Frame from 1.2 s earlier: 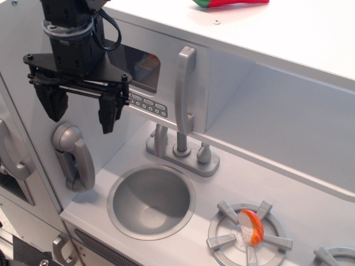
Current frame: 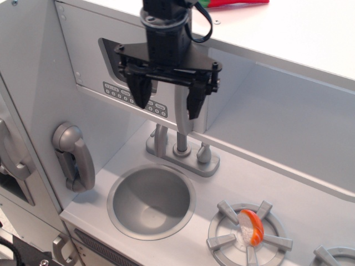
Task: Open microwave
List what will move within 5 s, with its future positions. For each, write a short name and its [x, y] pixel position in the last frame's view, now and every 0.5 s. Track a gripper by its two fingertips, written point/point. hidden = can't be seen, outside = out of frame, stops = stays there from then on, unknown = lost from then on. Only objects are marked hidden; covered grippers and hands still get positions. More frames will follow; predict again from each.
white microwave door with gray handle: [138, 69] [138, 69] [138, 69] [134, 73] [121, 84] [121, 84] [121, 84] [120, 85] [100, 94] [63, 105] [42, 109]
black robot gripper: [143, 109]/[193, 119] [152, 96]/[199, 107] [170, 89]/[197, 97] [162, 94]/[181, 101] [117, 112]/[139, 122] [152, 133]/[193, 154] [181, 129]/[232, 153] [188, 99]/[235, 114] [136, 105]/[177, 123] [72, 106]/[111, 124] [40, 82]/[81, 98]

